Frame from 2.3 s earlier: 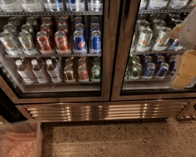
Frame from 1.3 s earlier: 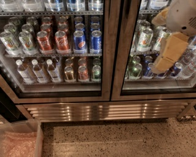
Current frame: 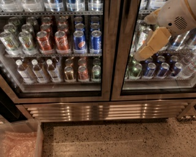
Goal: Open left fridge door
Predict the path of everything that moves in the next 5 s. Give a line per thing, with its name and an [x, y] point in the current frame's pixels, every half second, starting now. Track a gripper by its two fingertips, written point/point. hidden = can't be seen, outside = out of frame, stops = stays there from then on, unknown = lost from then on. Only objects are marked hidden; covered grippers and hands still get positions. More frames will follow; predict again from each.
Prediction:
robot gripper with yellow fingers: [137, 58]/[145, 20] [130, 57]/[138, 19] [123, 56]/[130, 19] [114, 53]/[121, 16] [110, 51]/[116, 13] [110, 48]/[118, 11] [110, 43]/[118, 5] [108, 41]/[118, 2] stops

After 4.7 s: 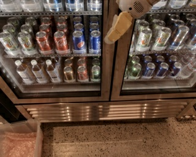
robot gripper with yellow fingers: [106, 41]/[117, 2] [107, 40]/[118, 2] [106, 38]/[118, 2] [106, 29]/[118, 3] [107, 25]/[118, 4] [108, 23]/[117, 4] [108, 21]/[117, 5] [109, 22]/[117, 6] [109, 22]/[117, 7] [109, 23]/[117, 9] [110, 26]/[117, 13]

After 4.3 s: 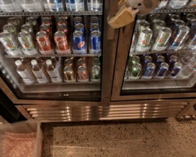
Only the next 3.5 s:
steel-framed glass fridge door: [57, 52] [57, 53] [57, 54] [57, 55] [57, 56] [50, 68] [30, 103] [17, 126]
robot gripper with yellow fingers: [109, 23]/[117, 8] [110, 25]/[117, 12] [111, 27]/[117, 15] [114, 28]/[117, 20] [134, 28]/[134, 22] [152, 32]/[156, 20] [156, 42]/[174, 10] [159, 49]/[186, 4]

